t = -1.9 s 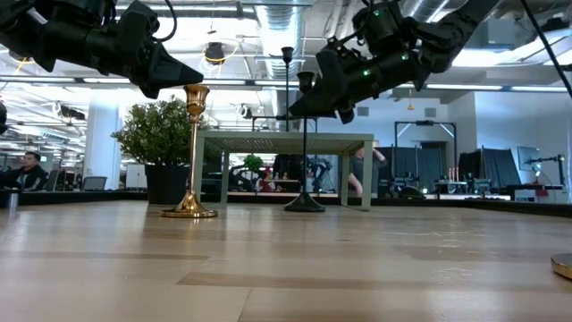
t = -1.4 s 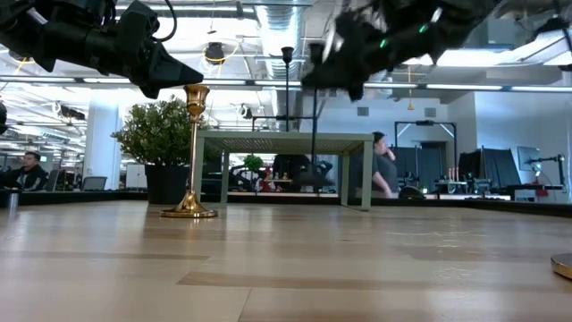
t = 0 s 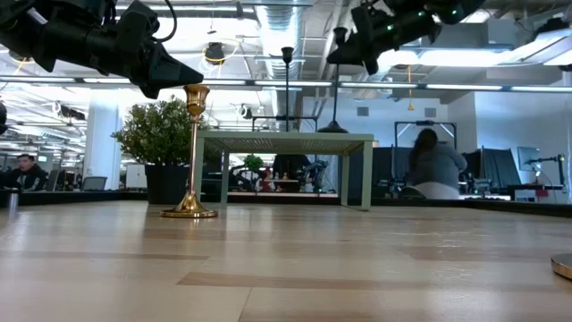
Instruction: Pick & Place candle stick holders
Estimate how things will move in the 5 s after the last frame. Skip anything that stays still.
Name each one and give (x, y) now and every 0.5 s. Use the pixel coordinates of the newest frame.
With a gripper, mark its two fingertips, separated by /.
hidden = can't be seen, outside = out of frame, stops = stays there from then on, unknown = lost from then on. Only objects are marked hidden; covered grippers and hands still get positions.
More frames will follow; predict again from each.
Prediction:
black candlestick holder: (336, 82) (337, 88) (337, 93) stops
robot's right gripper: (327, 60)/(327, 60) (336, 57)/(336, 57) (337, 66)/(337, 66) (328, 79)/(328, 79) (326, 77)/(326, 77) (324, 76)/(324, 76) (325, 77)/(325, 77) (325, 77)/(325, 78) (323, 76)/(327, 80) (335, 53)/(339, 60) (354, 19)/(356, 27)

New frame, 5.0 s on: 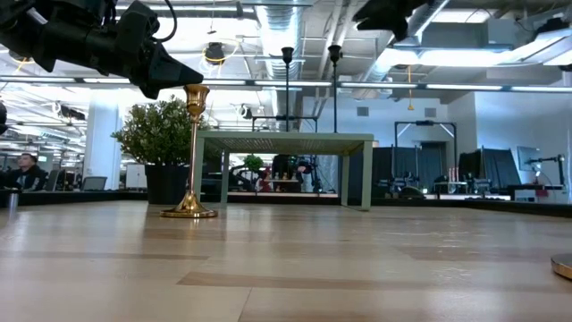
robot's left gripper: (202, 80)/(202, 79) (202, 80)/(202, 79) (202, 80)/(202, 79) (202, 80)/(202, 79) (202, 79)/(202, 79) (202, 77)/(202, 77) (206, 60)/(206, 59) (249, 72)/(249, 71) (276, 73)/(276, 73) (271, 86)/(277, 83) (282, 87)/(290, 83)
robot's right gripper: (354, 19)/(356, 27) (355, 10)/(355, 18) (354, 6)/(353, 12) (351, 26)/(352, 29) (357, 52)/(358, 54) (333, 54)/(334, 56) (336, 60)/(338, 62) (345, 61)/(346, 63) (369, 73)/(370, 75) stops

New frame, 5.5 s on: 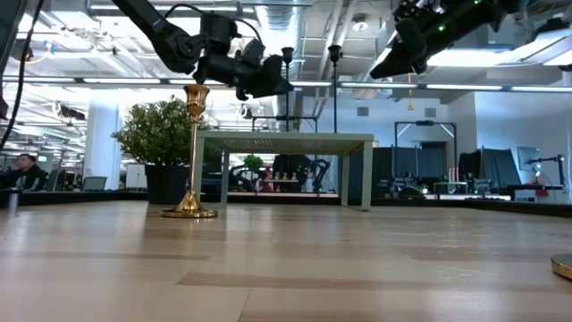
black candlestick holder: (287, 97) (286, 97) (286, 97) (281, 90) (273, 86) (270, 90) stops
robot's left gripper: (288, 93)/(295, 90) (290, 90)/(293, 89) (292, 89)/(292, 89) (289, 85)/(289, 85) (279, 81)/(280, 81) (277, 82)/(278, 82) (276, 83)/(276, 82) (277, 87)/(277, 86) (276, 87)/(279, 85) (267, 80)/(274, 76) (240, 71)/(244, 66)
robot's right gripper: (371, 76)/(372, 77) (371, 76)/(372, 77) (371, 76)/(372, 77) (371, 76)/(372, 77) (371, 76)/(372, 77) (371, 76)/(372, 77) (371, 77)/(373, 78) (371, 77)/(373, 78) (371, 77)/(373, 78) (370, 76)/(373, 78) (360, 63)/(364, 66)

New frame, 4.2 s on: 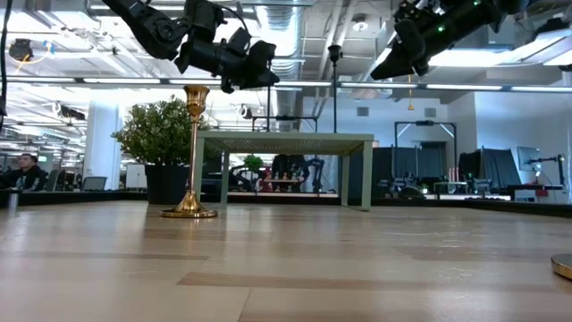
black candlestick holder: (335, 96) (335, 96) (335, 96) (335, 96) (335, 95) (331, 89) (322, 83) (315, 88) (312, 88) (311, 88) (308, 92)
robot's left gripper: (275, 85)/(280, 83) (256, 77)/(262, 72) (240, 67)/(244, 62) (238, 71)/(240, 67) (237, 72)/(240, 68) (237, 72)/(240, 68) (237, 72)/(240, 68) (237, 72)/(240, 68) (238, 74)/(240, 70) (239, 80)/(241, 76) (239, 80)/(241, 76)
robot's right gripper: (371, 77)/(373, 78) (369, 73)/(372, 76) (346, 76)/(351, 79) (329, 89)/(337, 92) (328, 90)/(331, 91) (324, 82)/(325, 82) (318, 70)/(319, 70) (307, 78)/(307, 79) stops

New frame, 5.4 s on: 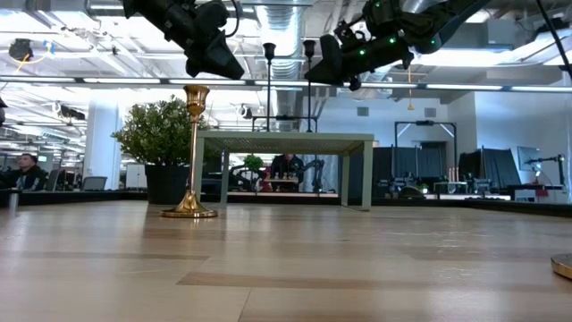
robot's left gripper: (239, 79)/(241, 76) (239, 79)/(241, 75) (239, 79)/(241, 75) (239, 79)/(241, 75) (239, 79)/(241, 75) (239, 79)/(241, 75) (239, 79)/(241, 75) (239, 79)/(241, 75) (235, 83)/(237, 79) (238, 67)/(239, 63) outside
robot's right gripper: (305, 77)/(308, 79) (309, 69)/(313, 72) (308, 66)/(311, 68) (303, 84)/(305, 86) (304, 84)/(304, 85) (305, 84)/(305, 84) (304, 84)/(305, 85) (303, 83)/(307, 86) (327, 59)/(332, 64) (352, 41)/(354, 45) (360, 50)/(360, 55)

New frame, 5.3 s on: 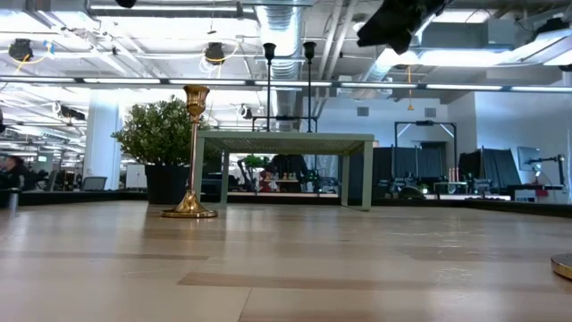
robot's right gripper: (358, 38)/(358, 45) outside/(346, 3) (331, 2)/(332, 13) (320, 33)/(321, 41) (318, 26)/(319, 34) (312, 15)/(314, 23) (311, 11)/(312, 21) (311, 11)/(312, 21) (307, 1)/(309, 11) stops

